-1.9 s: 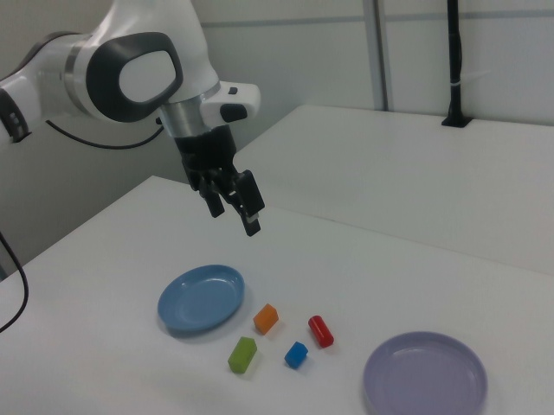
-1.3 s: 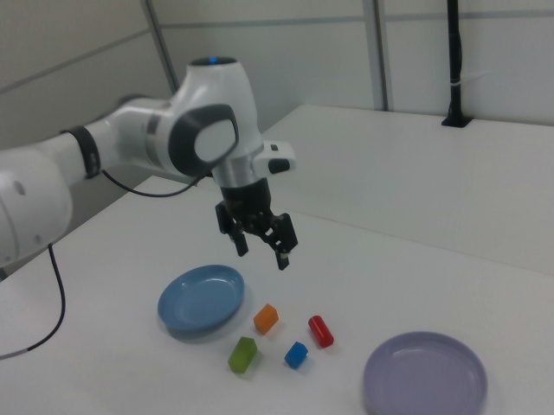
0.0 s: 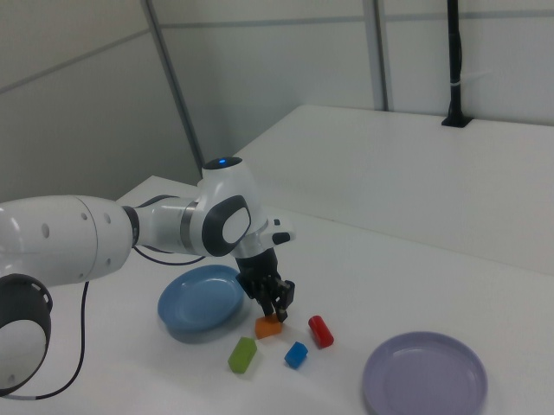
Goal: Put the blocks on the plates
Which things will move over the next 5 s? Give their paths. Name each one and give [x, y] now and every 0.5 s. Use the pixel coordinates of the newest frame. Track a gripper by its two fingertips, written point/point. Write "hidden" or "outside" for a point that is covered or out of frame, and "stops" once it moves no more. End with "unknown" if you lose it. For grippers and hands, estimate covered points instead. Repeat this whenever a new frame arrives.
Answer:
orange block: [268, 327] [267, 327] [266, 327] [266, 328] [268, 328] [270, 329] [257, 312] [242, 293] [231, 293] [220, 294] [215, 294]
gripper: [284, 319]/[270, 315] [285, 323]/[263, 316] [284, 320]/[252, 311] [289, 326]/[253, 323] [290, 331]/[252, 330] [279, 336]/[260, 332] [277, 328]/[266, 325] [246, 296]/[233, 296] [226, 279]/[214, 278] [231, 292]/[201, 289] [256, 309]/[213, 306]

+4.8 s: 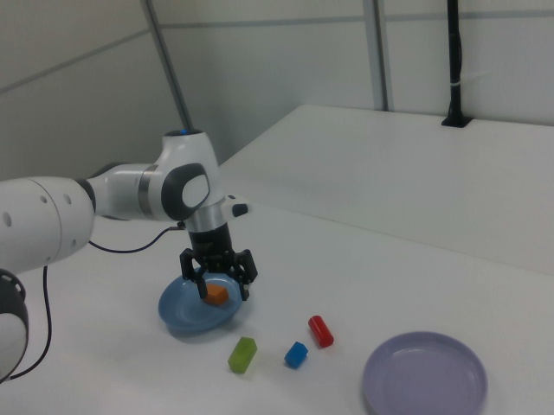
green block: [242, 355] [245, 356] [247, 356] [249, 356] [225, 333] [201, 310] [189, 297] [194, 297] stops
gripper: [243, 298]/[206, 296] [266, 330]/[223, 325] [264, 351]/[230, 347] [256, 354]/[240, 354] [256, 348]/[241, 348] [212, 302]/[199, 303] [197, 290]/[184, 291] [225, 275]/[193, 277] [311, 292]/[270, 298] [333, 323]/[295, 333] [327, 334]/[310, 338]

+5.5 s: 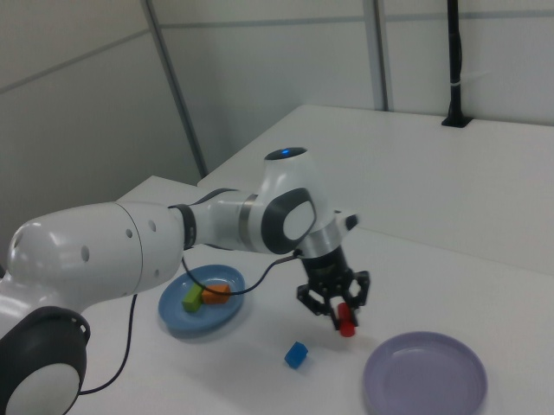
red cylinder block: [345, 320] [378, 348] [411, 375] [426, 387] stops
blue cube: [296, 355] [296, 355] [296, 355] [296, 355] [296, 356] [299, 358] [301, 360] [304, 360] [306, 361] [306, 361] [311, 361]
gripper: [350, 325]/[334, 329] [421, 354]/[403, 356] [441, 384]/[413, 385] [409, 370]/[355, 362] [325, 346]/[288, 321] [313, 363]/[283, 346] [309, 361]/[297, 355] [327, 349]/[314, 343] [331, 366]/[306, 356] [335, 368]/[296, 354] [324, 375]/[297, 367]

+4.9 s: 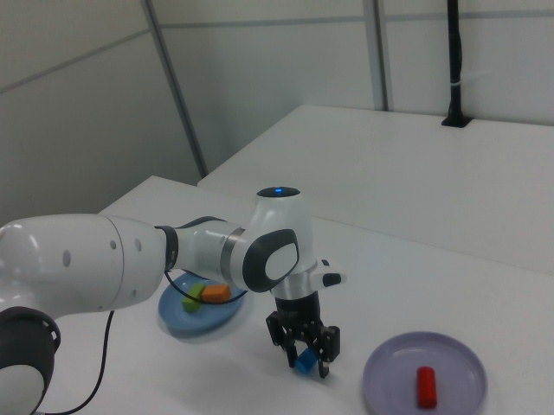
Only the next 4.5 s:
red cylinder block: [426, 387] [426, 387] [426, 387] [444, 383] [461, 378] stops
blue cube: [306, 361] [345, 364] [385, 367] [406, 379] [419, 390] stops
gripper: [325, 374]/[295, 365] [320, 373]/[304, 369] [382, 364]/[364, 358] [422, 394]/[403, 386] [428, 390]/[395, 378] [362, 327]/[328, 311] [283, 275]/[251, 266] [238, 253]/[212, 243] [213, 242]/[180, 228] unknown

